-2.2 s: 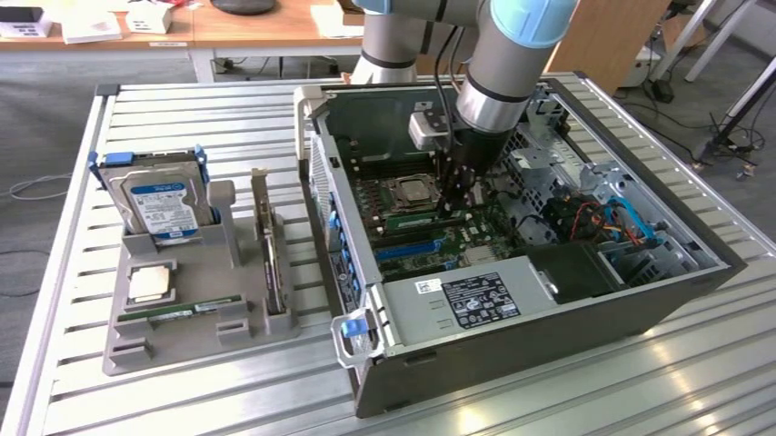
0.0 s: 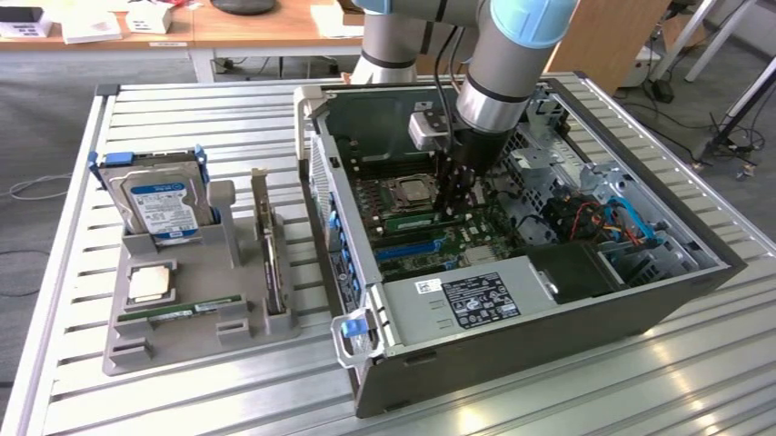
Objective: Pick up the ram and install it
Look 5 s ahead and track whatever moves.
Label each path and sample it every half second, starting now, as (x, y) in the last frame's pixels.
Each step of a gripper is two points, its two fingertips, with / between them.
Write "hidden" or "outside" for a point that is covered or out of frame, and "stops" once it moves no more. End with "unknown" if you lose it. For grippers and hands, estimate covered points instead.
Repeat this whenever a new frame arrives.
black robot gripper: (436, 211)/(447, 220) (436, 211)/(447, 220) (437, 210)/(448, 220) (437, 208)/(448, 219) (438, 206)/(449, 217) (439, 204)/(450, 215) (439, 201)/(451, 212) (440, 199)/(451, 210) (441, 196)/(452, 206) stops

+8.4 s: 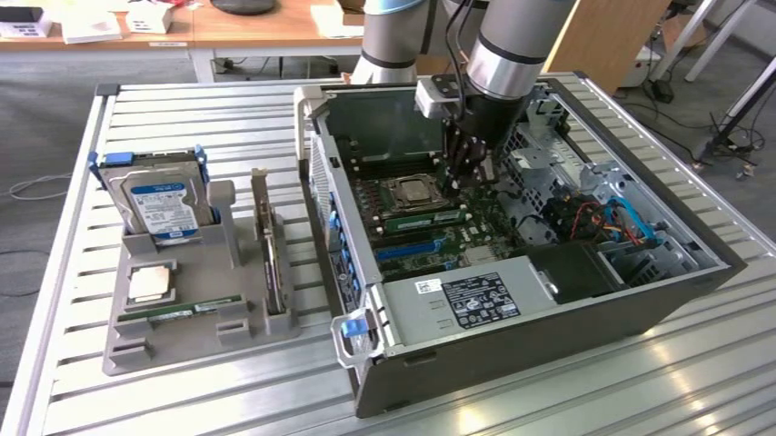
black robot gripper: (447, 189)/(451, 193) (452, 189)/(455, 192) (456, 188)/(459, 192) (460, 188)/(464, 191) (463, 187)/(467, 191) (466, 187)/(470, 191) (469, 187)/(473, 191) stops

